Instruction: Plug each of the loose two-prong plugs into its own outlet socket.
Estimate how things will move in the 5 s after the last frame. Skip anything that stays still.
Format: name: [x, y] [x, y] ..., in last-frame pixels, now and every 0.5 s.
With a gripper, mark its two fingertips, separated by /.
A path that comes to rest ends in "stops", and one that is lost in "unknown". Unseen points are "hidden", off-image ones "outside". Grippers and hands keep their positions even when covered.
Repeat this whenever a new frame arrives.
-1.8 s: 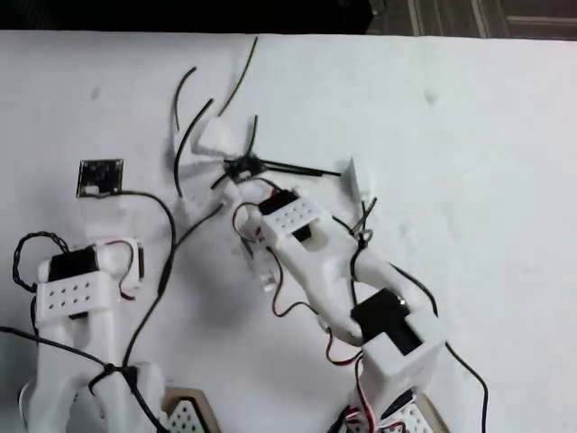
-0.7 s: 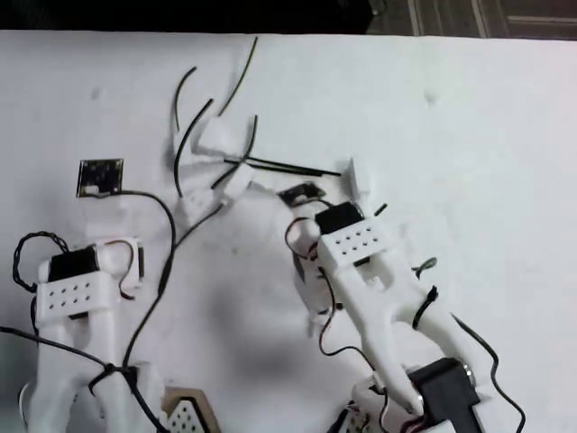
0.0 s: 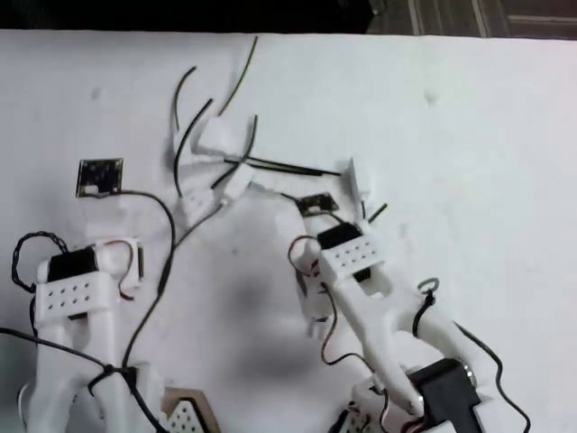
white two-prong plug with black wire: [314, 325] [311, 327] [308, 322] [309, 319] [307, 313] [294, 297] [281, 281] [279, 279] [277, 276] [279, 277] hidden
white outlet socket with black wire: [359, 180] [359, 180] [352, 177] stops
left gripper: [126, 269]/[137, 269] [126, 269]/[137, 269] [126, 269]/[137, 269] [126, 269]/[137, 269] [126, 269]/[137, 269] [127, 270]/[138, 270] [128, 272]/[139, 272] [128, 272]/[139, 272] [128, 272]/[139, 272] [128, 272]/[139, 272] [138, 266]/[149, 267]
right gripper: [311, 322]/[331, 314] [306, 324]/[325, 314] [298, 327]/[318, 314] [293, 315]/[315, 302] [288, 303]/[310, 290] [279, 294]/[300, 281] [270, 285]/[290, 272] [271, 283]/[287, 272] [271, 281]/[283, 272] [286, 280]/[298, 271] [346, 263]/[359, 256]

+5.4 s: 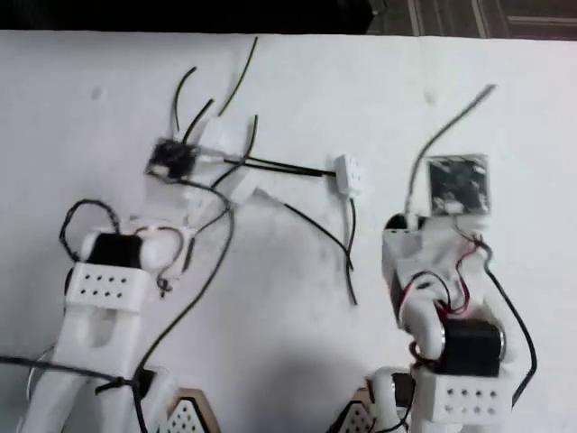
white two-prong plug with black wire: [411, 218] [434, 217] [456, 216] [479, 215] [479, 215] [478, 216] [477, 216] [464, 216] [413, 226] [335, 244] [254, 263]
white outlet socket with black wire: [348, 175] hidden hidden hidden hidden [305, 207] [270, 247] [234, 283] [228, 289] [226, 291] [222, 295]
left gripper: [176, 244]/[189, 248] [226, 222]/[246, 230] [276, 200]/[302, 213] [326, 178]/[358, 195] [324, 188]/[345, 202] [303, 194]/[325, 211] [257, 237]/[278, 256] [188, 255]/[227, 291] [131, 256]/[191, 289] [106, 261]/[171, 277] [94, 262]/[158, 264]
right gripper: [397, 216]/[416, 216] [418, 214]/[438, 218] [440, 213]/[460, 220] [462, 211]/[482, 221] [462, 211]/[482, 221] [461, 212]/[481, 222] [461, 213]/[481, 223] [448, 213]/[468, 222] [400, 219]/[420, 226] [325, 237]/[344, 237] [243, 261]/[261, 252]

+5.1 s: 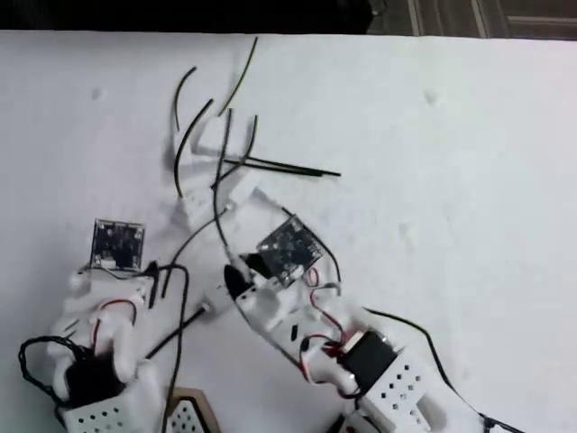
white two-prong plug with black wire: [238, 267] [228, 272] [247, 294] [253, 292] [250, 282] [243, 277] [242, 279] [240, 281] stops
white outlet socket with black wire: [221, 296] [187, 287] [201, 298] [191, 290] [221, 296] [219, 297] [221, 299] [223, 302] stops
left gripper: [92, 262]/[155, 262] [159, 239]/[217, 251] [199, 235]/[243, 264] [185, 233]/[233, 249] [97, 251]/[161, 248] [96, 250]/[159, 247] [96, 250]/[159, 247] [96, 250]/[159, 247] [96, 250]/[159, 247] [97, 251]/[160, 249] [125, 262]/[179, 267]
right gripper: [227, 265]/[244, 255] [217, 276]/[235, 264] [219, 296]/[236, 278] [225, 283]/[240, 273] [228, 277]/[245, 270] [227, 275]/[244, 266] [225, 280]/[243, 269] [224, 285]/[242, 273] [222, 290]/[241, 276] [224, 291]/[242, 277] [248, 283]/[264, 272]

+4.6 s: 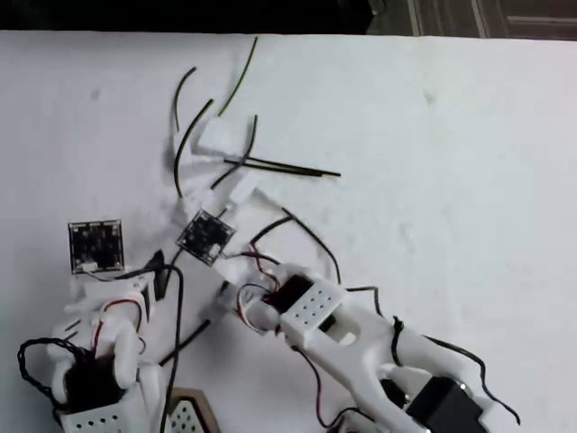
white two-prong plug with black wire: [236, 281] [237, 279] [237, 276] [237, 273] [240, 244] [271, 179] [308, 216] stops
white outlet socket with black wire: [225, 306] [222, 305] [219, 305] [216, 304] hidden [250, 203] [286, 210] stops
left gripper: [97, 252]/[160, 250] [132, 265]/[184, 272] [166, 278]/[208, 293] [200, 290]/[232, 315] [206, 260]/[234, 280] [228, 184]/[262, 201] [213, 167]/[267, 184] [182, 197]/[224, 213] [169, 213]/[201, 224] [170, 230]/[194, 237] [176, 246]/[190, 250]
right gripper: [225, 291]/[243, 277] [254, 281]/[270, 270] [283, 270]/[297, 264] [312, 260]/[324, 257] [324, 251]/[334, 250] [323, 251]/[334, 250] [323, 245]/[335, 244] [322, 236]/[339, 234] [324, 223]/[337, 223] [319, 236]/[330, 235] [312, 254]/[323, 253]

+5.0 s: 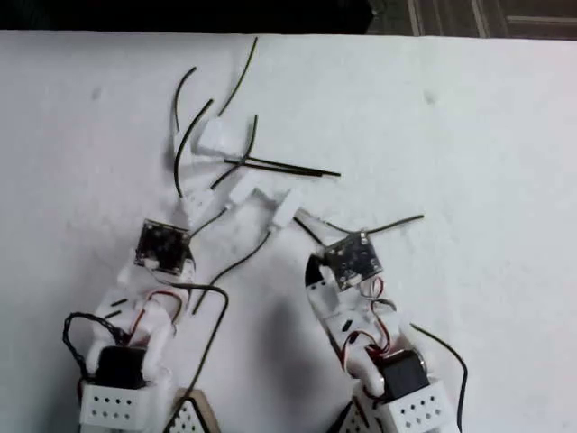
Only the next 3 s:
left gripper: [176, 246]/[190, 250] [178, 272]/[189, 276] [176, 294]/[187, 298] stops
right gripper: [312, 254]/[323, 253] [320, 285]/[329, 284] [333, 300]/[343, 298] [329, 319]/[338, 314] [326, 314]/[335, 310] [322, 309]/[332, 306] [319, 305]/[329, 302]

